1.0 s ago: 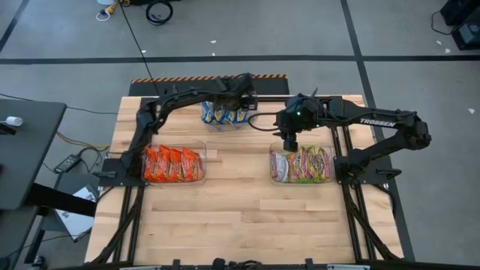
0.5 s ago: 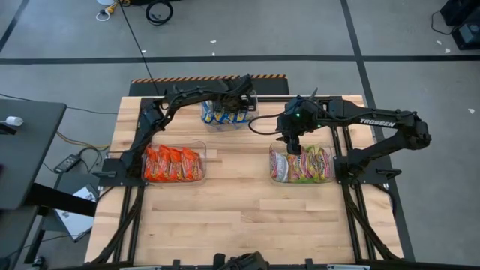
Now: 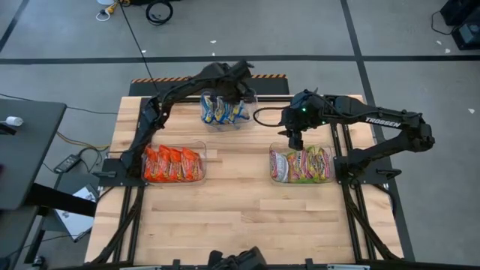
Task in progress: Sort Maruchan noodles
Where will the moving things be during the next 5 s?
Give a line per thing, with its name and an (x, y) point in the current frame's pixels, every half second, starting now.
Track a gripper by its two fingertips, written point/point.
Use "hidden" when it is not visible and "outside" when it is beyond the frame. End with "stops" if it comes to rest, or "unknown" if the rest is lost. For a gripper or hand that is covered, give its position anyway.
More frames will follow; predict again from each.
robot's left gripper: (237, 105)/(238, 105) (235, 105)/(238, 106) (239, 119)/(240, 119) (214, 132)/(214, 132) (175, 133)/(176, 134) (171, 147)/(171, 148) (182, 152)/(181, 153) (186, 156)/(186, 157) stops
robot's right gripper: (278, 134)/(278, 126) (285, 125)/(285, 116) (295, 144)/(295, 143) (291, 146)/(291, 144) (286, 156)/(286, 154) (301, 155)/(301, 153) (304, 158)/(303, 156) (302, 156)/(302, 154) (298, 156)/(298, 154) stops

